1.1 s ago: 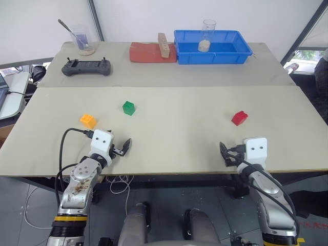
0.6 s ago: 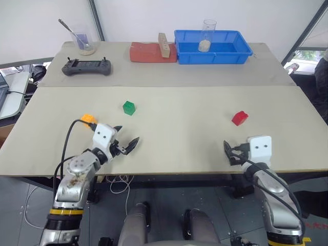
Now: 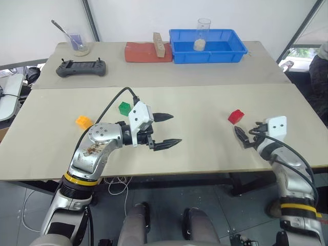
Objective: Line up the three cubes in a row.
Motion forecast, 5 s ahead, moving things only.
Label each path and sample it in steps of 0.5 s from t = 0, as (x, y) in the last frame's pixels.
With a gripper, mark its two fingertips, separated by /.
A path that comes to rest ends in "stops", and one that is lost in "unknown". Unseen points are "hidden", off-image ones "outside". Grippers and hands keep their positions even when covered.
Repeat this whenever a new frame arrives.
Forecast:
red cube: (236, 117) (236, 116) (224, 116) (201, 125) (197, 145) (207, 148) (207, 148) (208, 148) stops
green cube: (125, 109) (124, 109) (122, 109) (121, 110) (127, 108) (127, 108) (127, 108) (129, 107) (131, 107) (141, 114) (164, 131)
left gripper: (174, 116)/(182, 140) (171, 116)/(180, 138) (160, 122)/(170, 143) (144, 137)/(154, 160) (141, 151)/(150, 176) (143, 150)/(154, 174) (126, 134)/(142, 149) (126, 122)/(140, 132) (126, 111)/(138, 115) (136, 113)/(146, 116) (161, 128)/(168, 135)
right gripper: (235, 126)/(256, 122) (227, 119)/(244, 114) (216, 118)/(228, 112) (195, 130)/(202, 120) (192, 151)/(197, 138) (202, 153)/(205, 139) (201, 142)/(203, 122) (190, 131)/(198, 112) (179, 119)/(193, 102) (179, 122)/(195, 103) (189, 139)/(202, 118)

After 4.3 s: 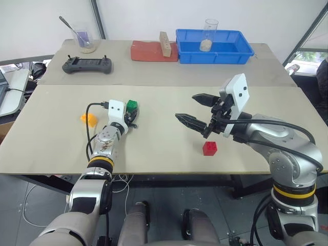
green cube: (132, 107) (155, 124) (178, 142) (188, 148) stops
yellow cube: (89, 120) (89, 120) (88, 120) (88, 120) (85, 121) (87, 120) (103, 120) (121, 121) (148, 132) (162, 145) (166, 149)
left gripper: (126, 107)/(137, 109) (151, 122)/(159, 127) (177, 138)/(181, 146) (188, 142)/(191, 156) (159, 130)/(169, 148) (88, 124)/(109, 130) (92, 122)/(109, 127) (116, 121)/(126, 127) (146, 128)/(151, 138) (161, 140)/(165, 151) (160, 137)/(162, 159)
right gripper: (175, 115)/(192, 97) (185, 132)/(199, 112) (196, 149)/(207, 127) (199, 153)/(209, 131) (189, 146)/(198, 123) (172, 138)/(180, 114) (171, 138)/(179, 114) (175, 139)/(183, 115) (183, 142)/(192, 119) (189, 147)/(199, 123) (195, 147)/(206, 124)

